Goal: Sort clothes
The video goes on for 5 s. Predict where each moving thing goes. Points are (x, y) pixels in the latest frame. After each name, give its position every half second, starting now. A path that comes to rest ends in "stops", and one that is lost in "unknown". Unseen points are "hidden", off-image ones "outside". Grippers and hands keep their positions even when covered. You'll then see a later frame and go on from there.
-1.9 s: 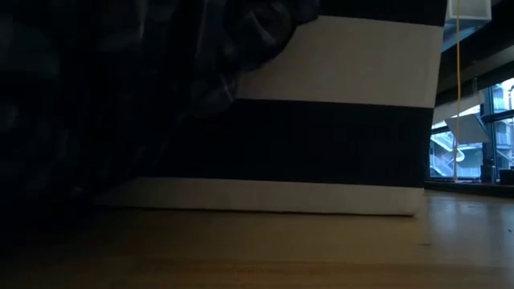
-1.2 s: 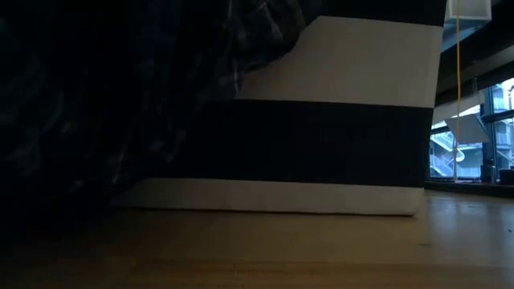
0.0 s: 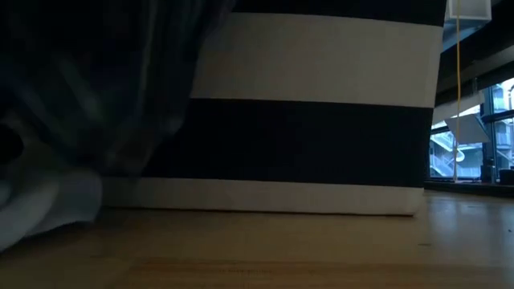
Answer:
black and white striped bin: (231, 100) (231, 100) (231, 100) (231, 100) (231, 100) (231, 100) (231, 100) (231, 100) (228, 100) (224, 100) (220, 100)
dark plaid garment: (100, 68) (61, 9) hidden hidden hidden hidden hidden hidden hidden hidden hidden
black garment: (8, 143) (21, 136) (22, 135) (22, 135) (23, 135) (28, 133) stops
white garment: (39, 191) (46, 185) (47, 185) (47, 185) (47, 185) (51, 185) stops

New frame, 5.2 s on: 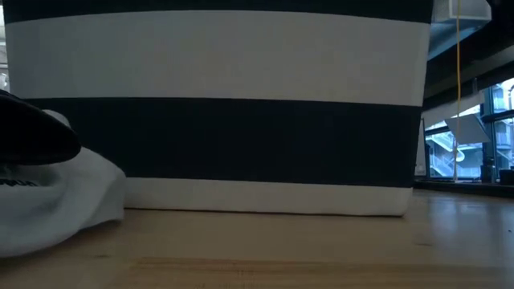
black and white striped bin: (218, 100) (227, 101) (237, 102) (239, 102) (238, 101) (237, 101) (231, 100) (233, 98) stops
black garment: (32, 132) (35, 130) (38, 128) (41, 126) (45, 125) (48, 125) (49, 126) (49, 127) (49, 127) (49, 127) (68, 127)
white garment: (53, 185) (55, 184) (58, 183) (60, 182) (63, 180) stops

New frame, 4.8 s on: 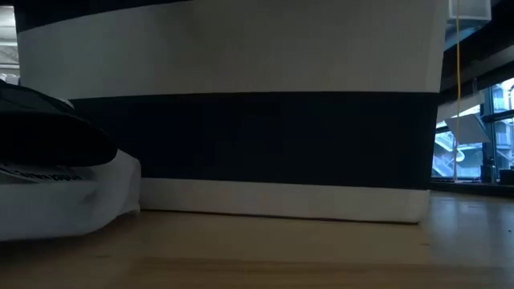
black garment: (50, 128) (95, 126) (73, 75) (38, 35) (23, 25) (8, 14) hidden hidden (48, 8) (119, 24) hidden
white garment: (63, 177) (63, 177) (61, 172) (59, 167) (57, 165) (56, 162) (57, 165) stops

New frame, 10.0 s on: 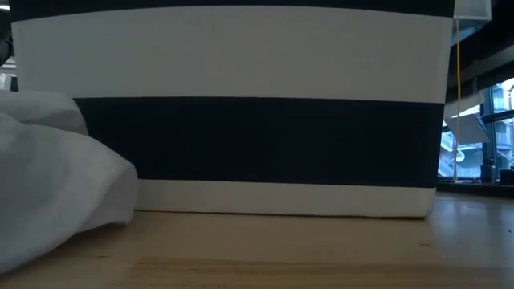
black and white striped bin: (234, 100) (237, 99) (237, 99) (237, 99) (236, 99) (238, 100) (244, 102) (244, 102) (241, 101) stops
white garment: (55, 173) (55, 173) (55, 173) (55, 173) (61, 173) (67, 169) (67, 149) (67, 139) (66, 135) stops

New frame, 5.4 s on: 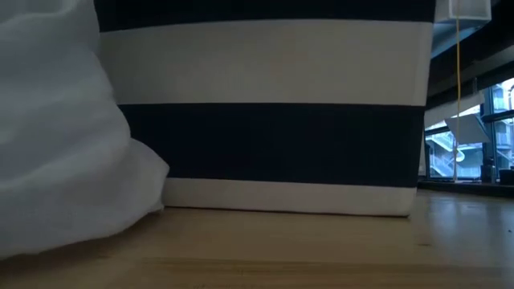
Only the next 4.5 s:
white garment: (66, 133) (67, 135) (67, 139) (64, 145) stops

